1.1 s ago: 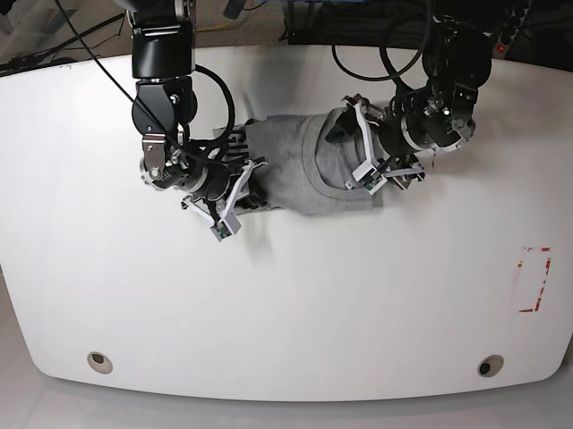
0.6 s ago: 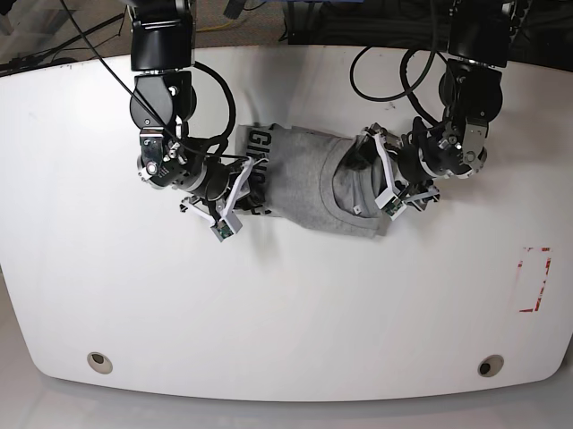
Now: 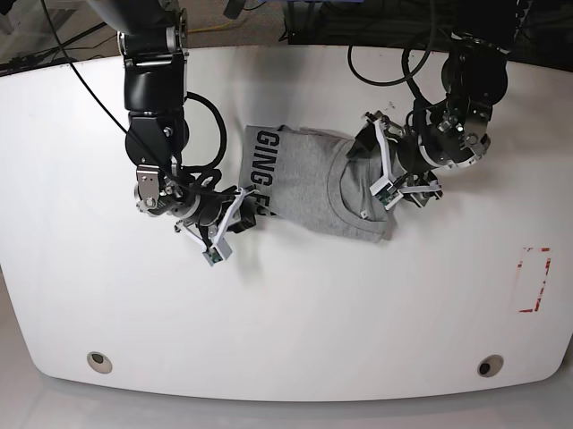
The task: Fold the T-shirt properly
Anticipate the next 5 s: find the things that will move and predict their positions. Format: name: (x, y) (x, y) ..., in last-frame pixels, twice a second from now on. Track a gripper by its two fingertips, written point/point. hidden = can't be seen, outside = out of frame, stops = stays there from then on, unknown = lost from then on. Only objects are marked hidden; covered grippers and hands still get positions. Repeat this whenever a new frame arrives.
folded grey T-shirt: (317, 182) (320, 184) (353, 188) (373, 187) (371, 194) (497, 191) (568, 172) (571, 168) stops
robot's left gripper: (380, 194)/(351, 164) (383, 213)/(354, 189) (397, 252)/(366, 222) (386, 224)/(351, 197) (381, 201)/(348, 184) (508, 192)/(477, 180) (569, 179)/(540, 164) (566, 218)/(536, 197) (487, 229)/(447, 216) (457, 146)/(413, 140) (433, 51)/(389, 42)
robot's right gripper: (249, 226)/(243, 228) (245, 187)/(238, 191) (304, 144)/(298, 148) (307, 146)/(301, 151) (266, 163)/(260, 167) (230, 176)/(224, 179) (235, 175)/(229, 178) (234, 179)/(228, 183) (215, 198)/(207, 201) (194, 160)/(186, 162) (158, 107)/(151, 110)

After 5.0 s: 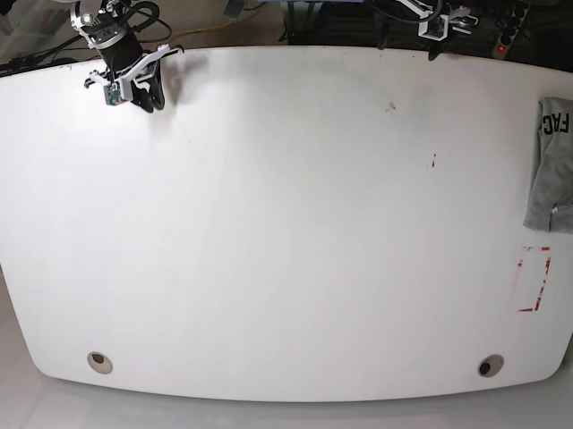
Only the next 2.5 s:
robot's left gripper: (433, 51)/(389, 42) outside outside outside outside (418, 2)/outside
robot's right gripper: (158, 107)/(151, 110) (173, 3)/(166, 5) outside outside outside (203, 18)/(198, 18)

